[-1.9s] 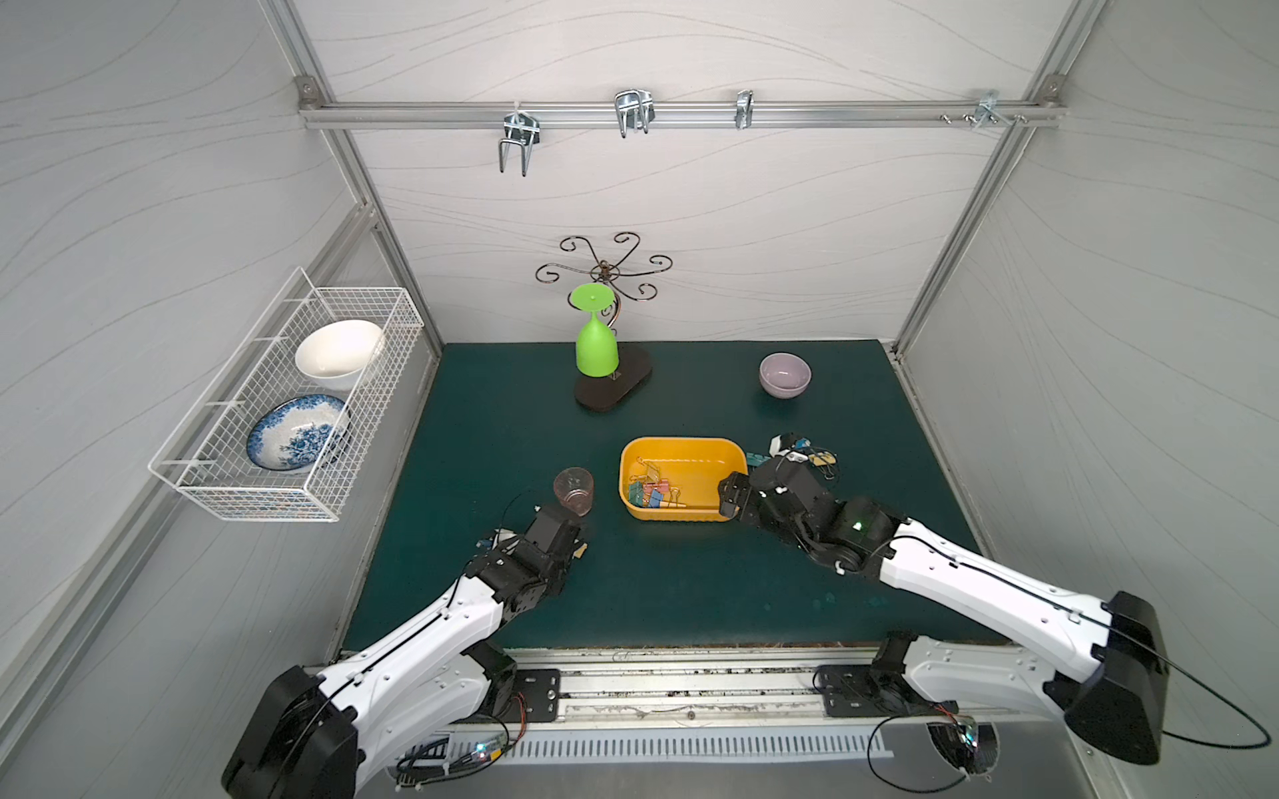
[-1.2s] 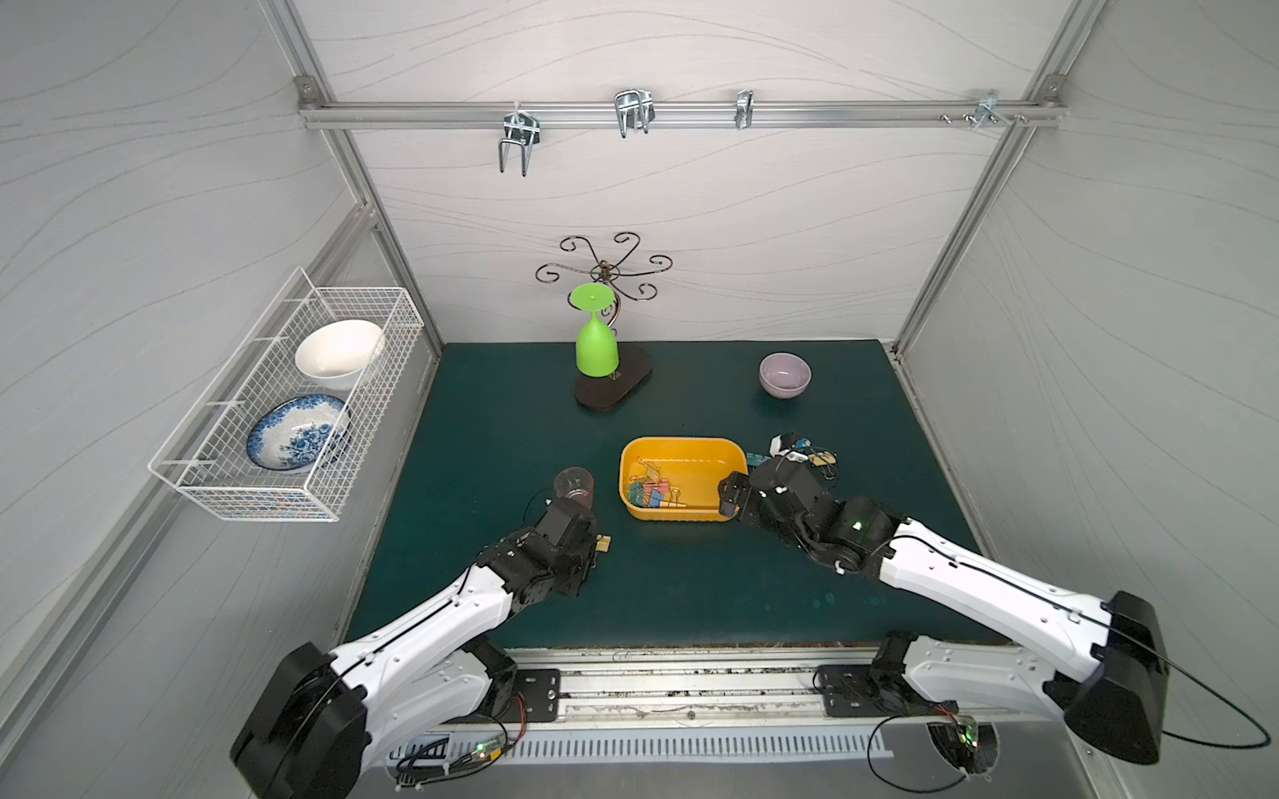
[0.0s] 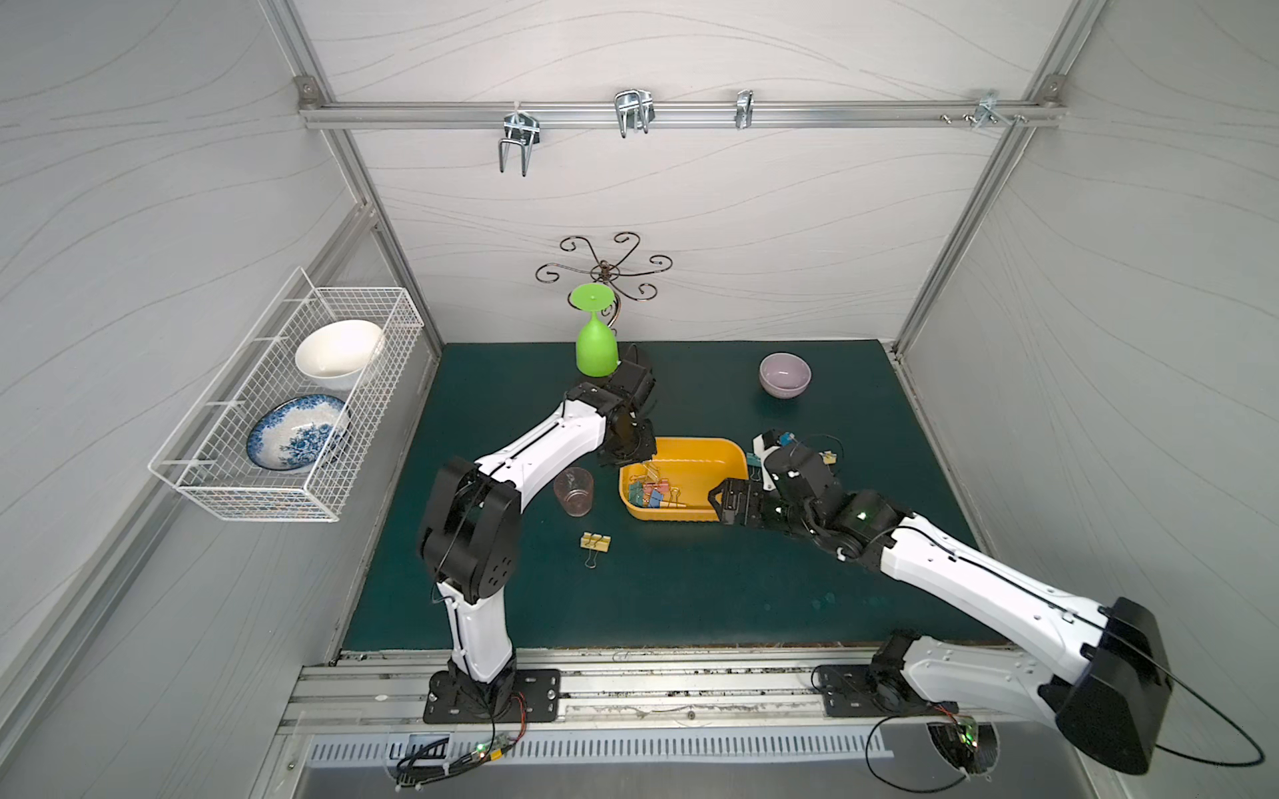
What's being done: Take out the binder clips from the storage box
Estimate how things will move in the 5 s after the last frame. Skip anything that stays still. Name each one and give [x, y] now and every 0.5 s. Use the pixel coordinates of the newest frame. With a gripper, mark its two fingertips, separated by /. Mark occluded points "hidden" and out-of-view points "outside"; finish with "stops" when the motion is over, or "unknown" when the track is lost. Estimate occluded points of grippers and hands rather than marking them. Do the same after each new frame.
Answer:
yellow binder clip: [649, 473] [649, 473] [649, 473] [654, 464] [664, 451] [656, 473] [632, 528] [632, 545] stops
robot's left gripper: [630, 459]/[645, 456] [632, 456]/[643, 453] [637, 458]/[645, 456] [645, 458]/[648, 457] [662, 450]/[663, 450] [646, 456]/[647, 455] [596, 526]/[597, 525] [617, 541]/[617, 540] [630, 539]/[631, 538] [620, 538]/[629, 522] [650, 491]/[663, 487]
robot's right gripper: [711, 494]/[755, 499] [709, 498]/[752, 502] [710, 498]/[753, 503] [713, 500]/[757, 505] [727, 494]/[772, 501] [738, 487]/[781, 497] [725, 494]/[773, 505] [731, 493]/[779, 507] [740, 491]/[790, 506] [748, 486]/[797, 500] [727, 493]/[774, 501]

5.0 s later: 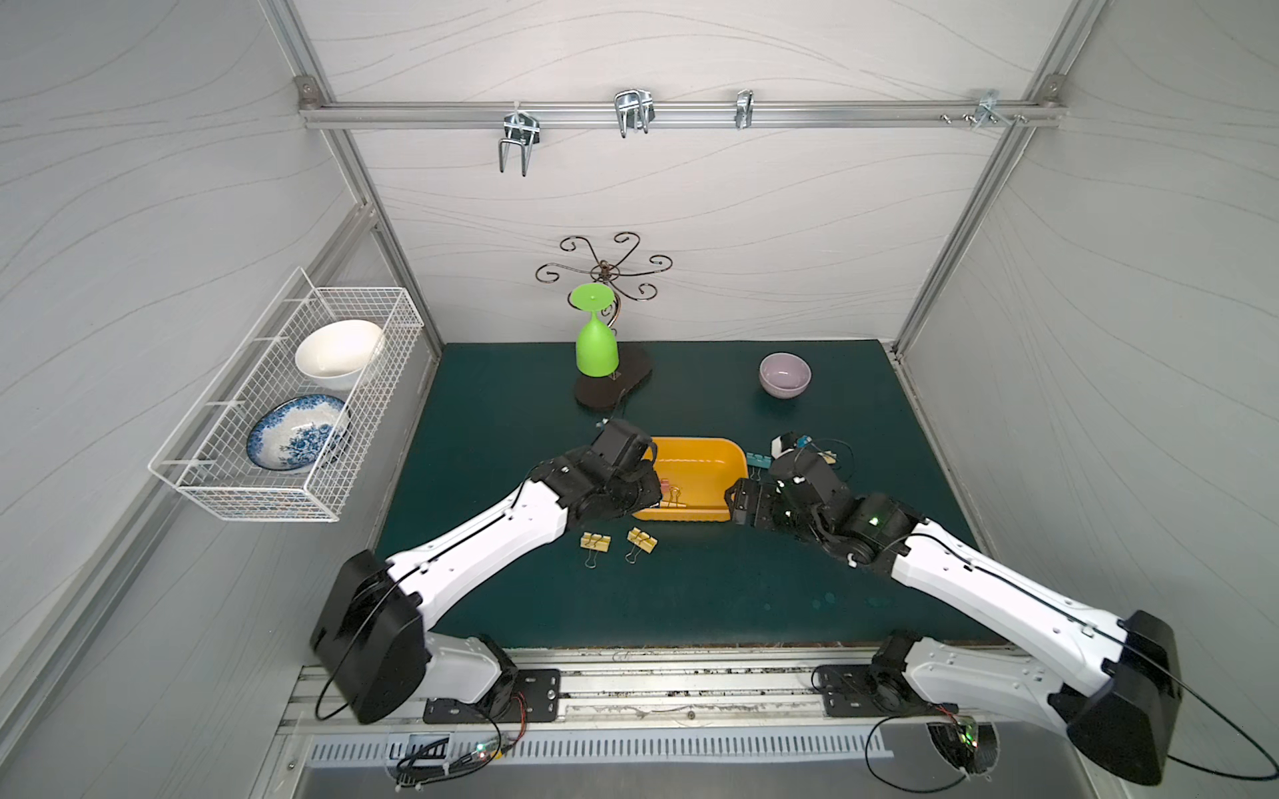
yellow binder clip: [674, 493] [674, 493] [675, 494] [677, 495] [683, 495] [699, 482] [684, 518] [675, 543] [682, 556] [692, 566] [693, 569]
robot's left gripper: [650, 491]/[663, 487] [679, 491]/[693, 491] [667, 481]/[681, 486] [673, 488]/[685, 492] [688, 487]/[689, 487] [701, 468]/[702, 468] [674, 498]/[675, 497] [665, 535]/[666, 534] [676, 538]/[676, 538] [685, 563]/[692, 560] [682, 564]/[694, 561]
robot's right gripper: [727, 493]/[774, 501] [735, 492]/[781, 501] [739, 497]/[784, 506] [742, 500]/[788, 510] [746, 500]/[792, 511] [751, 498]/[798, 511] [764, 497]/[808, 516] stops

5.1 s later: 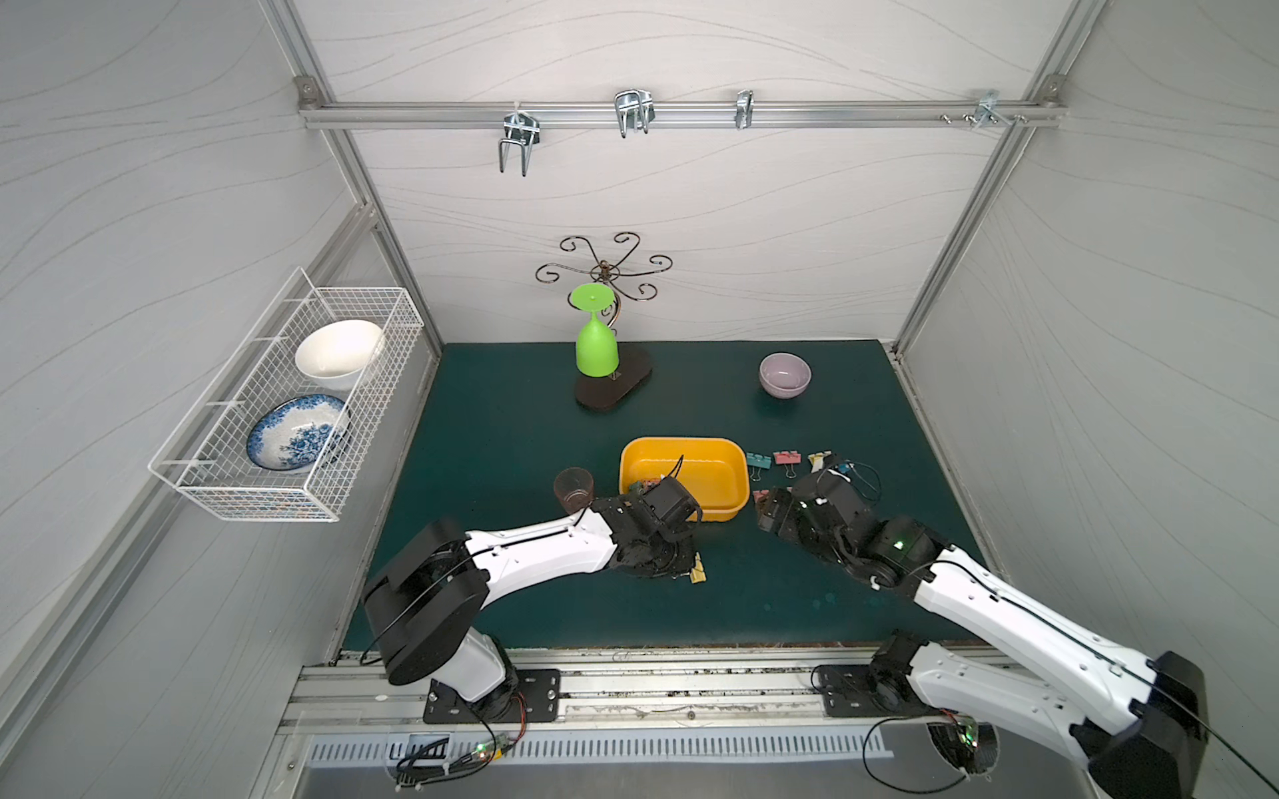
yellow binder clip: [693, 569] [689, 560] [679, 545] stops
robot's left gripper: [682, 566]/[693, 564] [691, 559]/[692, 559] [677, 543]/[678, 543] [680, 536]/[681, 535] [652, 532]/[663, 520] [589, 520]/[605, 511] [585, 525]/[601, 516] [584, 526]/[600, 517] [584, 526]/[600, 517] [587, 526]/[603, 517] [598, 528]/[615, 520]
robot's right gripper: [761, 501]/[805, 522] [763, 501]/[808, 522] [764, 503]/[809, 523] [766, 503]/[811, 523] [735, 501]/[777, 510] [668, 492]/[691, 486] [648, 500]/[661, 485] [647, 490]/[653, 480] [660, 472]/[660, 472] [687, 445]/[687, 445] [717, 509]/[717, 509]

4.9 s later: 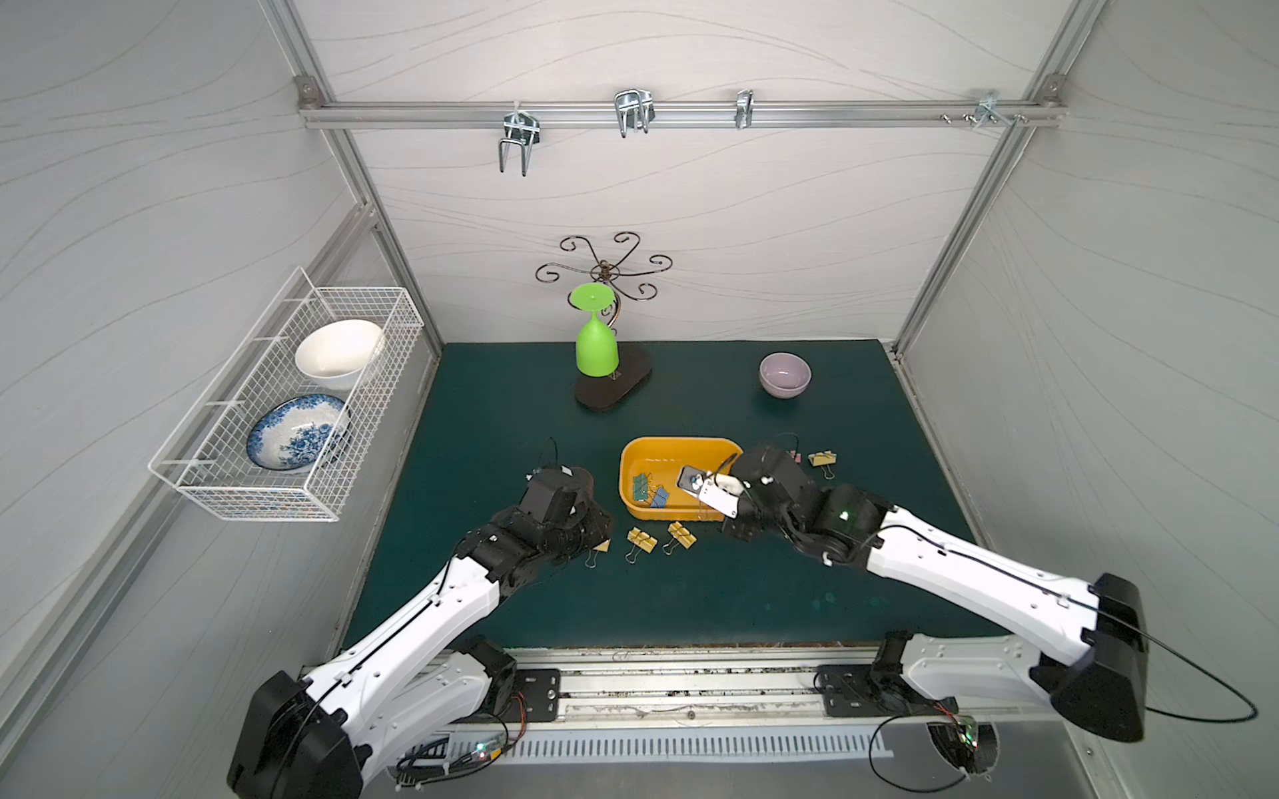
teal binder clip: [642, 487] [642, 487] [642, 487] [642, 487] [642, 487] [642, 487] [643, 486] [645, 485] [647, 483] [652, 451] [749, 449]
robot's right gripper: [713, 494]/[713, 494] [719, 539]/[719, 539] [710, 546]/[714, 531] [680, 460]/[688, 453] [654, 477]/[666, 476] [645, 474]/[654, 475] [645, 476]/[650, 476] [644, 478]/[650, 479] [649, 475]/[649, 475] [654, 447]/[654, 447] [757, 457]/[757, 457]

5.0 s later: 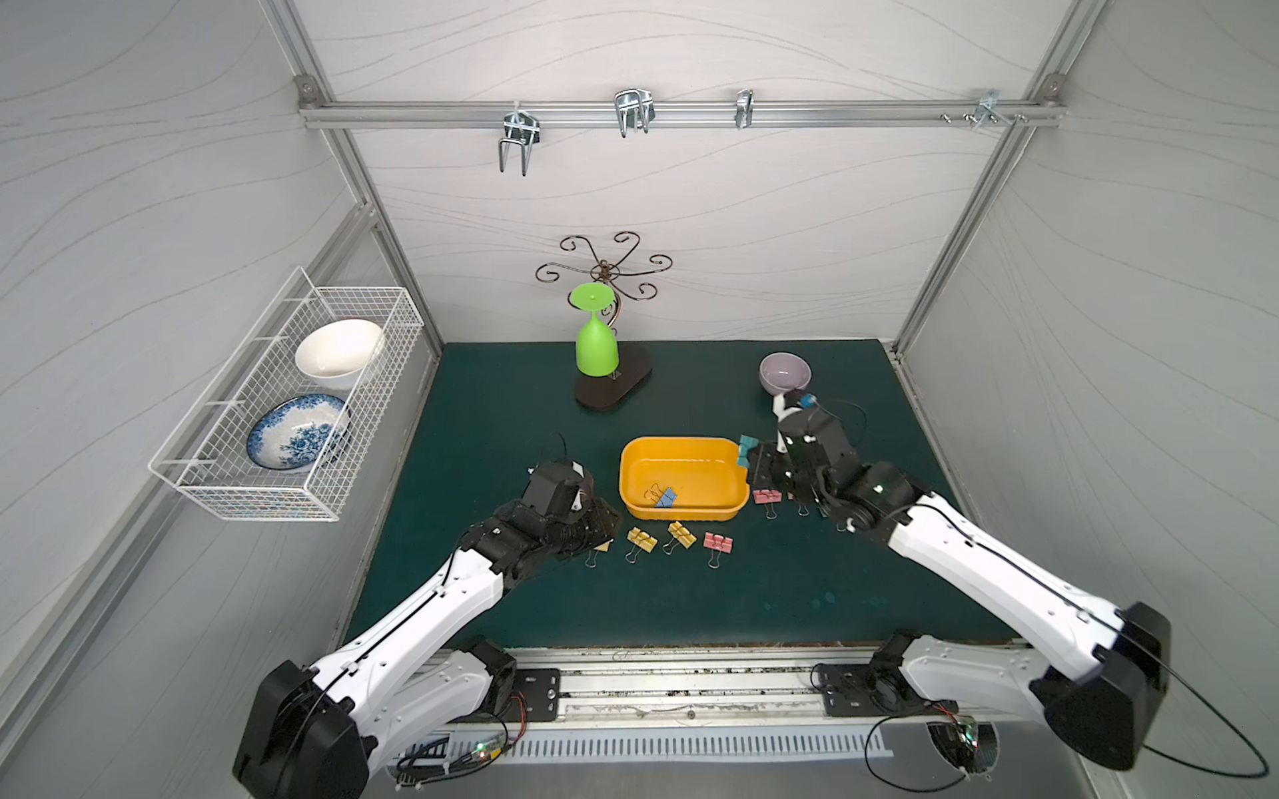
teal binder clip: [749, 449] [776, 536] hidden hidden [759, 549] stops
robot's left gripper: [606, 526]/[623, 518] [611, 521]/[628, 514] [612, 521]/[629, 514] [616, 522]/[634, 514] [629, 508]/[645, 503] [646, 491]/[659, 493] [650, 482]/[661, 483] [657, 488]/[664, 489] [659, 490]/[666, 490] [659, 495]/[663, 496] [665, 469]/[666, 470]
robot's right gripper: [757, 457]/[757, 457] [795, 544]/[795, 544] [764, 537]/[764, 538] [748, 538]/[754, 550] [757, 517]/[769, 534] [740, 500]/[755, 510] [738, 505]/[753, 513] [734, 508]/[749, 516] [734, 509]/[749, 517] [734, 508]/[749, 516] [751, 497]/[769, 505]

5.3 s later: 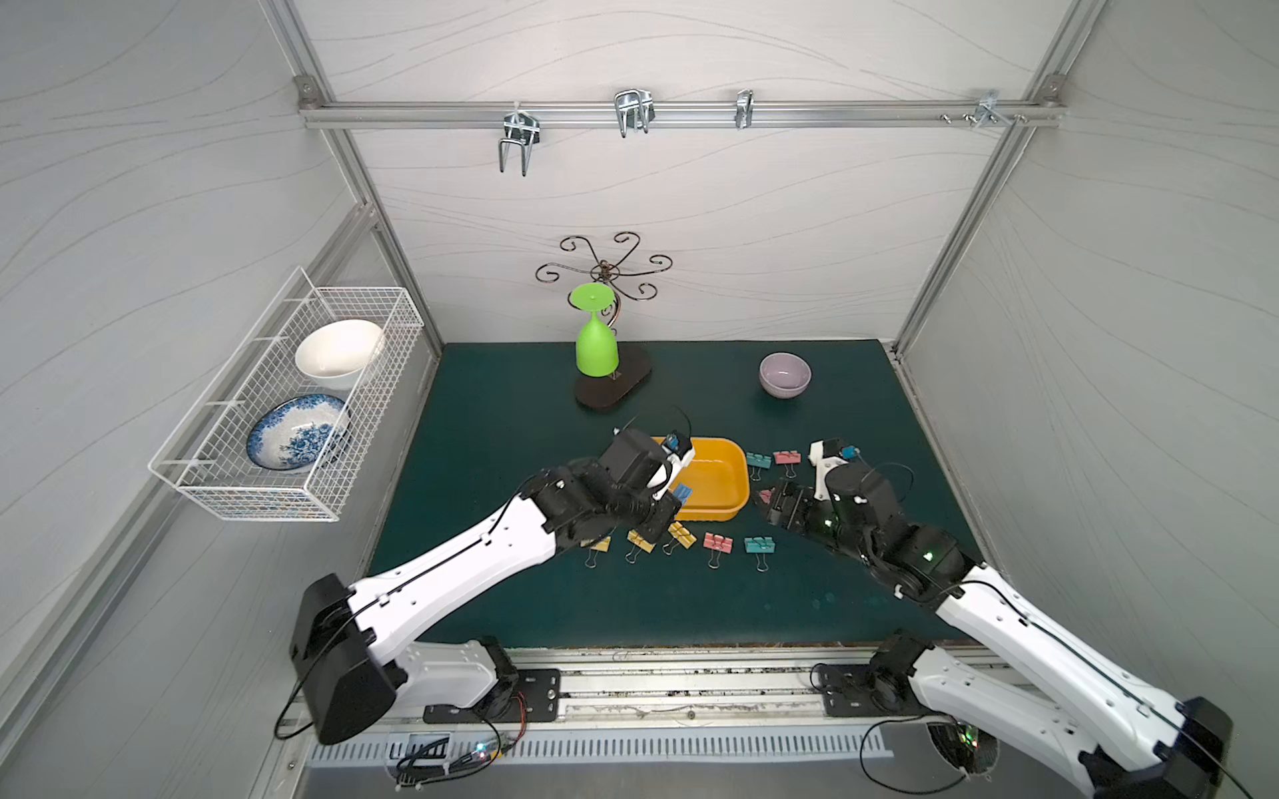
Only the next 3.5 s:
blue binder clip: [677, 493] [698, 536] [719, 578] hidden hidden [679, 585] stops
robot's left gripper: [668, 505]/[669, 506] [665, 574]/[665, 575] [674, 575]/[674, 576] [679, 589]/[679, 601] [682, 586]/[687, 622] [544, 459]/[595, 473] [473, 469]/[522, 459] [477, 469]/[523, 458]
robot's right gripper: [756, 488]/[791, 501] [770, 484]/[808, 502] [778, 486]/[815, 509] [785, 487]/[823, 511] [813, 466]/[859, 484] [825, 466]/[876, 471] [803, 463]/[848, 459] [809, 450]/[853, 449]

